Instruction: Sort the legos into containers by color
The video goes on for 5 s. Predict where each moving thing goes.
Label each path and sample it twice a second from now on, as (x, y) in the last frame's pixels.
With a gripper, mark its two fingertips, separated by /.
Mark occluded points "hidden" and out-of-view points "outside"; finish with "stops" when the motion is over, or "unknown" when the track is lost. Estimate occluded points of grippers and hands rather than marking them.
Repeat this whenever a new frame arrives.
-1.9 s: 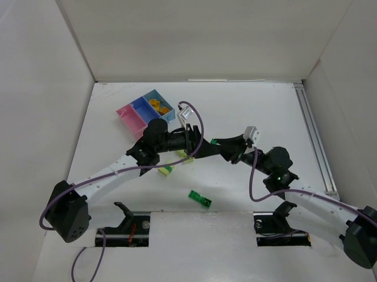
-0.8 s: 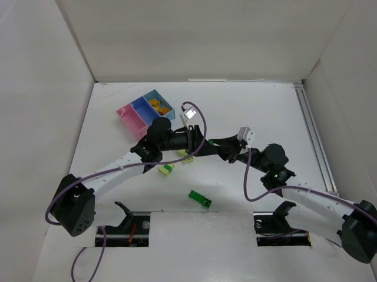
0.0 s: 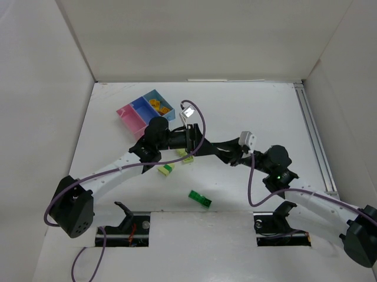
robot's left gripper: (213, 147)/(219, 150) (213, 145)/(218, 147) (213, 146)/(217, 148) (212, 144)/(214, 145) (213, 145)/(214, 146) (192, 126)/(195, 125) (144, 105)/(149, 101) (138, 112)/(149, 105) (141, 116)/(158, 106) (152, 137)/(172, 129) (151, 144)/(170, 136)
robot's right gripper: (208, 148)/(209, 144) (206, 151)/(208, 146) (208, 147)/(210, 142) (208, 146)/(210, 142) (203, 154)/(210, 138) (209, 157)/(220, 137) (218, 150)/(235, 136) (221, 148)/(238, 136) (217, 161)/(231, 147) (206, 202)/(213, 184) (206, 213)/(214, 198)

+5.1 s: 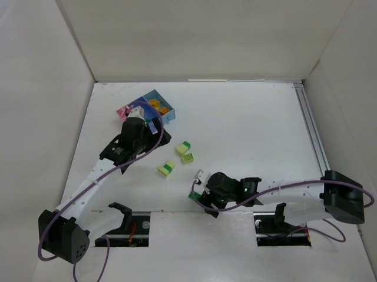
square dark green brick: hidden hidden hidden (201, 172) (197, 166) (195, 162) hidden hidden hidden (152, 118) hidden
robot's left gripper: (151, 143)/(170, 136) (151, 143)/(170, 136) (169, 148)/(185, 147) (188, 156)/(198, 161) (188, 159)/(198, 164) (192, 161)/(196, 164) (193, 159)/(196, 161) (164, 120)/(168, 119) (147, 106)/(151, 104) (141, 114)/(153, 108) (185, 143)/(206, 148)
robot's right gripper: (205, 211)/(213, 196) (204, 206)/(208, 200) (202, 191)/(207, 184) (198, 175)/(202, 168) (195, 168)/(200, 161) (190, 166)/(195, 158) (183, 169)/(198, 150) (193, 159)/(211, 144) (216, 136)/(236, 130) (223, 136)/(242, 131) (230, 140)/(249, 136)

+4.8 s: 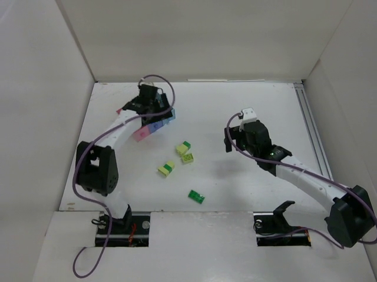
long dark green brick: (196, 197) (196, 197) hidden (196, 197) (196, 197) (196, 197) (196, 197) hidden hidden hidden (144, 112)
robot's left gripper: (151, 121)/(170, 116) (187, 171)/(209, 171) (195, 202)/(216, 192) (194, 210)/(209, 195) (189, 207)/(201, 195) (196, 201)/(205, 191) (197, 201)/(201, 196) (198, 187)/(201, 182) (162, 131)/(165, 125) (137, 104)/(141, 99) (137, 116)/(145, 109)
robot's right gripper: (225, 139)/(245, 134) (231, 145)/(250, 141) (232, 146)/(251, 142) (231, 148)/(249, 143) (230, 148)/(249, 142) (232, 147)/(251, 142) (234, 146)/(254, 141) (237, 146)/(257, 141) (240, 145)/(261, 141) (245, 140)/(267, 137) (245, 141)/(267, 140)

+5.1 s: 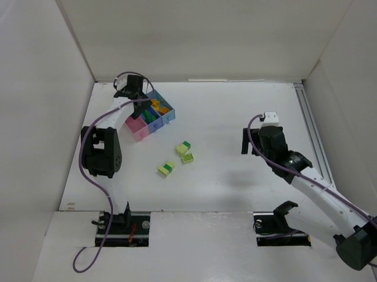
robot's left gripper: (139, 114)/(147, 107) (146, 120)/(163, 110) (177, 151)/(197, 150) (176, 161)/(196, 161) (179, 161)/(198, 162) (179, 161)/(196, 160) (183, 160)/(192, 159) (184, 155)/(194, 154) (140, 131)/(148, 125) (125, 121)/(133, 114) (124, 120)/(131, 114)
robot's right gripper: (244, 142)/(265, 141) (239, 142)/(259, 139) (237, 139)/(258, 134) (239, 138)/(260, 134) (241, 138)/(262, 134) (242, 139)/(264, 135) (243, 138)/(264, 135) (243, 140)/(264, 136) (241, 141)/(261, 137) (242, 138)/(262, 135) (244, 137)/(265, 134)

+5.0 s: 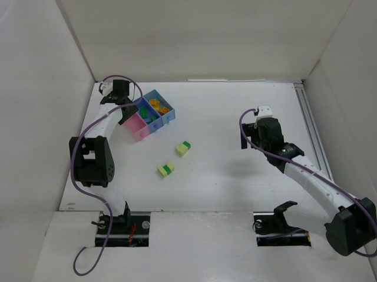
lime brick stack with green end: (183, 148) (183, 148) (183, 148) (183, 148) (183, 148) (183, 148) (183, 148) (184, 149) (184, 150) (190, 137) (212, 124)
robot's left gripper: (124, 120)/(131, 113) (124, 122)/(135, 113) (123, 121)/(140, 108) (157, 160)/(178, 154) (163, 162)/(183, 159) (165, 154)/(185, 155) (176, 140)/(192, 144) (181, 141)/(191, 145) (185, 143)/(190, 145) (188, 127)/(196, 125) (197, 122)/(203, 119)
robot's right gripper: (244, 137)/(265, 134) (244, 137)/(265, 134) (241, 138)/(262, 134) (234, 140)/(253, 133) (229, 146)/(246, 138) (229, 145)/(246, 138) (229, 145)/(246, 138) (229, 146)/(247, 139) (230, 148)/(247, 141) (222, 148)/(236, 135) (205, 141)/(218, 128)

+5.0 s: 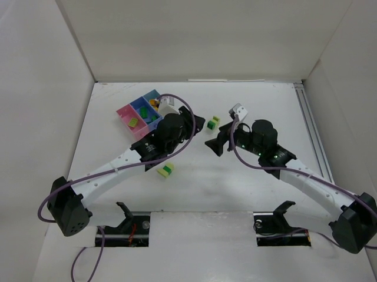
lime brick stack with green end: (213, 123) (227, 98) (227, 98) (228, 97) (228, 97) (226, 98) (220, 105) (216, 116) (205, 134) (203, 140) (203, 137)
robot's left gripper: (197, 122)/(203, 119) (178, 127)/(196, 116) (173, 133)/(191, 123) (174, 135)/(192, 126) (174, 135)/(191, 126) (176, 136)/(192, 128) (174, 133)/(190, 126) (184, 125)/(199, 122) (195, 130)/(208, 132) (196, 136)/(203, 137) (198, 138)/(202, 139)
robot's right gripper: (205, 141)/(218, 128) (220, 128)/(239, 123) (222, 90)/(240, 94) (225, 91)/(238, 100) (221, 92)/(232, 101) (224, 93)/(229, 98) (220, 102)/(226, 103) (217, 120)/(220, 115) (205, 139)/(205, 131) (204, 144)/(203, 136) (202, 142)/(202, 134)

